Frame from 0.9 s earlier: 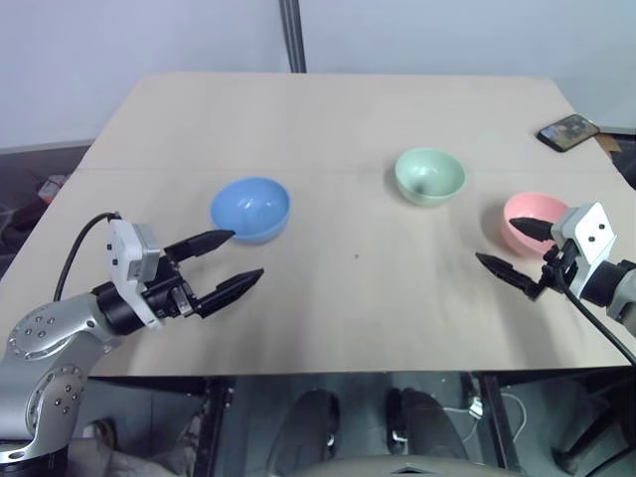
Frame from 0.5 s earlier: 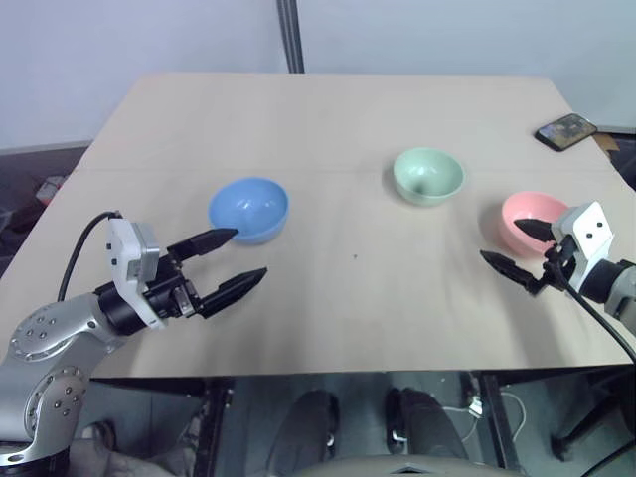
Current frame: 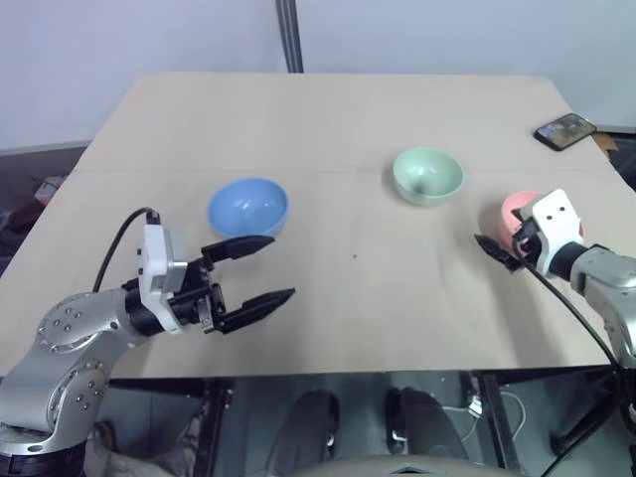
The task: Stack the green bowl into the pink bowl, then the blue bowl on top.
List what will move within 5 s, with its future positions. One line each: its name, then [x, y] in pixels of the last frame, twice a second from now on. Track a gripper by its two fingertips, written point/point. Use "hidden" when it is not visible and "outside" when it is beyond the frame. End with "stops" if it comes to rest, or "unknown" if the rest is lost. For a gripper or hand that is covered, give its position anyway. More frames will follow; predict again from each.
pink bowl: [540, 224] [494, 212] [408, 242] [385, 246] [377, 245] [379, 246] stops
green bowl: [428, 176] [428, 176] [428, 176] [428, 176] [421, 174] [418, 168] [407, 190] [394, 219] [384, 241] stops
left gripper: [275, 238]/[296, 289] [281, 235]/[301, 288] [285, 231]/[304, 283] [285, 231]/[306, 281] [279, 238]/[304, 285] [270, 226]/[298, 266] [262, 220]/[288, 251] [255, 217]/[276, 239] [252, 213]/[270, 227] [259, 221]/[274, 233] [262, 224]/[276, 234]
right gripper: [512, 211]/[474, 235] [477, 223]/[459, 233] [391, 265]/[386, 279] [407, 185]/[394, 211] [406, 183]/[398, 197] [407, 191]/[396, 205] [411, 191]/[395, 216] [413, 190]/[393, 227] [418, 190]/[395, 236] [423, 188]/[398, 234] [427, 189]/[401, 235]

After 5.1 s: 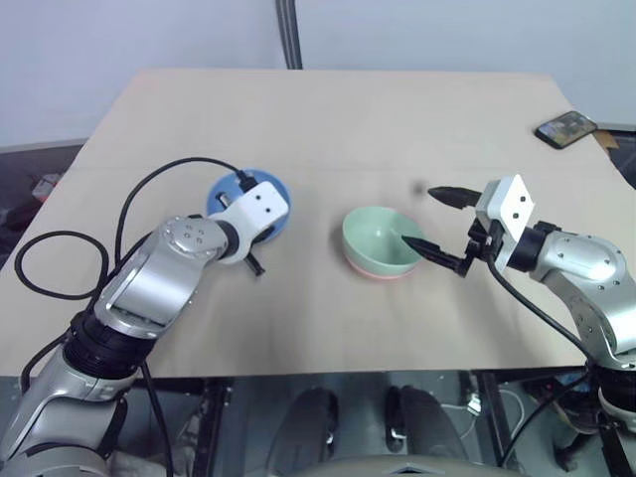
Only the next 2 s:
blue bowl: [248, 207] [246, 207] [247, 206] [273, 190] [362, 140]
left gripper: [260, 219]/[275, 229] [271, 225]/[282, 231] [276, 231]/[285, 237] [296, 216]/[304, 222] [369, 181]/[378, 193]
right gripper: [427, 191]/[401, 236] [428, 192]/[401, 238] [427, 193]/[401, 240] [441, 199]/[413, 245] [498, 216]/[464, 253]

